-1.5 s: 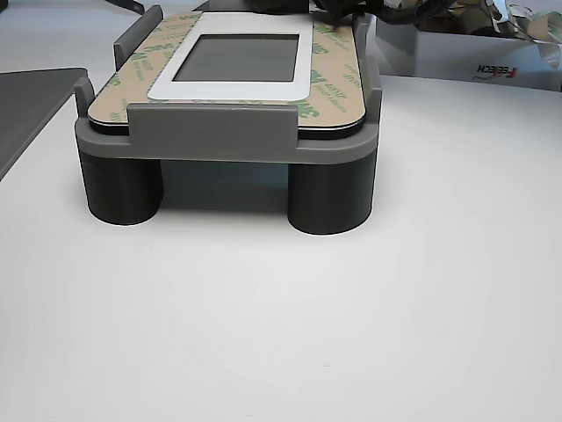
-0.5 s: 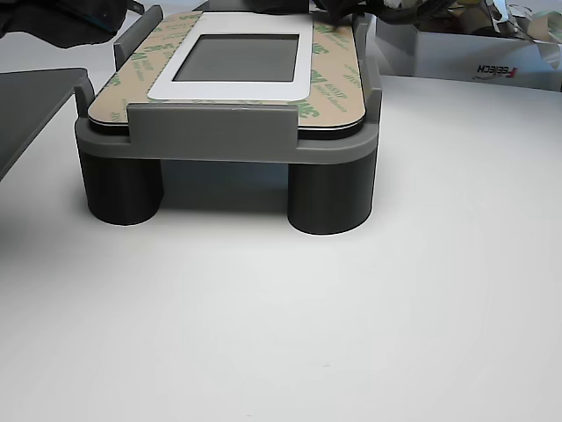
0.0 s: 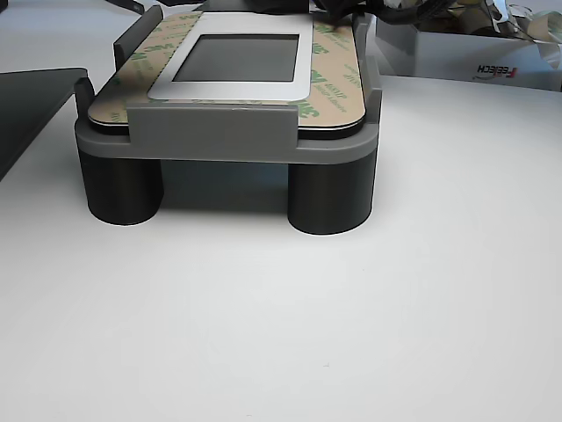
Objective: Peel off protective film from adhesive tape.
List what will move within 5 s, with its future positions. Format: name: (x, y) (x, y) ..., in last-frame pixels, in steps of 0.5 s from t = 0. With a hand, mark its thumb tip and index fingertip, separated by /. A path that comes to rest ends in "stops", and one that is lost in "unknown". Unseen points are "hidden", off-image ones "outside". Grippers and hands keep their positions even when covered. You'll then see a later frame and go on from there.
black-gloved hand: outside outside outside outside outside outside (220, 10)/(238, 6) (220, 16)/(237, 12) (218, 19)/(235, 15) (216, 22)/(234, 16) (215, 24)/(234, 18)

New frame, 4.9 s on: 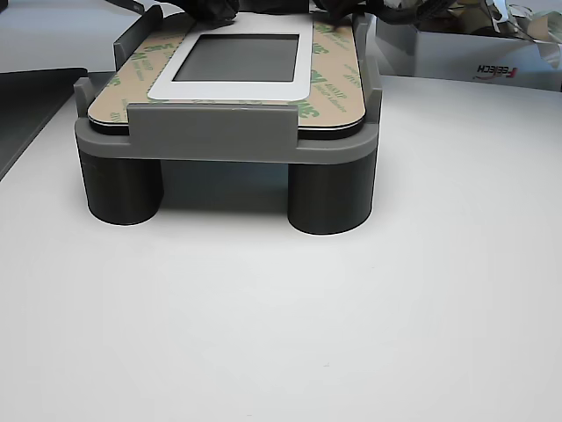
black-gloved hand: (215, 24)/(234, 18) (215, 24)/(233, 17) (214, 24)/(233, 17) (213, 24)/(233, 17) (211, 24)/(230, 17) (209, 24)/(228, 17) (210, 19)/(229, 13) (211, 13)/(231, 8) (212, 13)/(232, 8) (212, 17)/(231, 12) (211, 21)/(229, 15)

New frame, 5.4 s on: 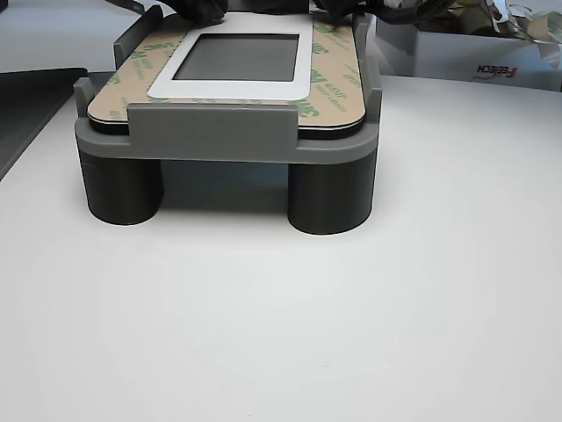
black-gloved hand: (204, 25)/(222, 18) (202, 17)/(221, 11) (201, 9)/(221, 5) (202, 9)/(222, 5) (205, 13)/(225, 9) (208, 17)/(228, 12) (205, 19)/(225, 14) (202, 20)/(220, 15) (196, 17)/(216, 12) stops

